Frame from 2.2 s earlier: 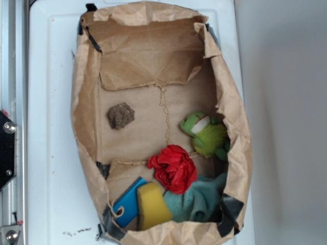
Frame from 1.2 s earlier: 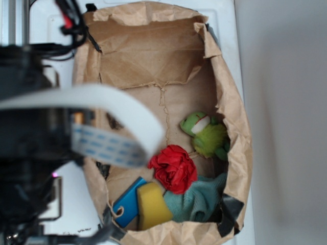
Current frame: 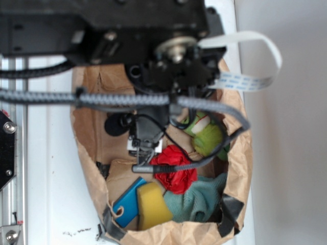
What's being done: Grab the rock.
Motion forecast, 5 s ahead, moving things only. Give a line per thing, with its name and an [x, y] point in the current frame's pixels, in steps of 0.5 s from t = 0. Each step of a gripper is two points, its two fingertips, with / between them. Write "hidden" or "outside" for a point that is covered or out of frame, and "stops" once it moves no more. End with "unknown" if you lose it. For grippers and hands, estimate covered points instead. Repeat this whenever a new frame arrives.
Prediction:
robot gripper: [147, 143]/[157, 71] [136, 144]/[145, 79] [127, 144]/[133, 82] [122, 145]/[128, 83] [125, 144]/[130, 84] [127, 145]/[134, 86] [126, 149]/[135, 89] [123, 153]/[131, 92] [123, 152]/[132, 93] [125, 152]/[136, 93] [124, 152]/[137, 94]

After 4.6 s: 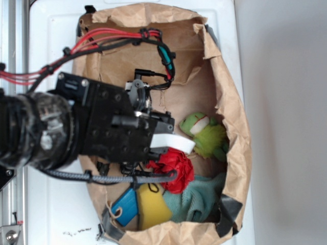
robot gripper: [125, 152]/[136, 93] [124, 152]/[137, 94] [125, 153]/[138, 96] [126, 149]/[139, 103] [129, 137]/[135, 116] [134, 133]/[136, 121] [140, 129]/[142, 119] [145, 121]/[147, 111] [145, 112]/[147, 102] [140, 108]/[141, 98] [131, 114]/[133, 104]

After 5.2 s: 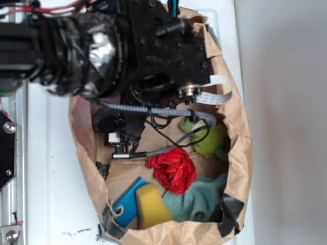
robot gripper: [128, 116]/[129, 106] [124, 122]/[126, 112] [122, 134]/[126, 106] [122, 143]/[127, 103] [123, 152]/[128, 100] [122, 155]/[130, 100] [121, 156]/[131, 100] [120, 156]/[130, 101] [119, 156]/[131, 101] [119, 156]/[132, 102] [115, 156]/[129, 101]

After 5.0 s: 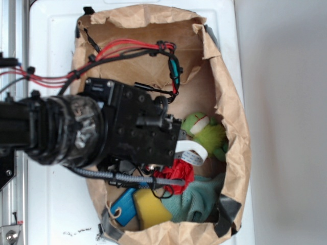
robot gripper: [115, 156]/[129, 101] [112, 151]/[125, 89] [119, 146]/[130, 78] [116, 146]/[126, 78] [112, 145]/[122, 80] [109, 148]/[119, 85] [108, 151]/[117, 89] [108, 152]/[116, 93] [113, 154]/[120, 91] [118, 156]/[124, 89] [121, 157]/[126, 88]

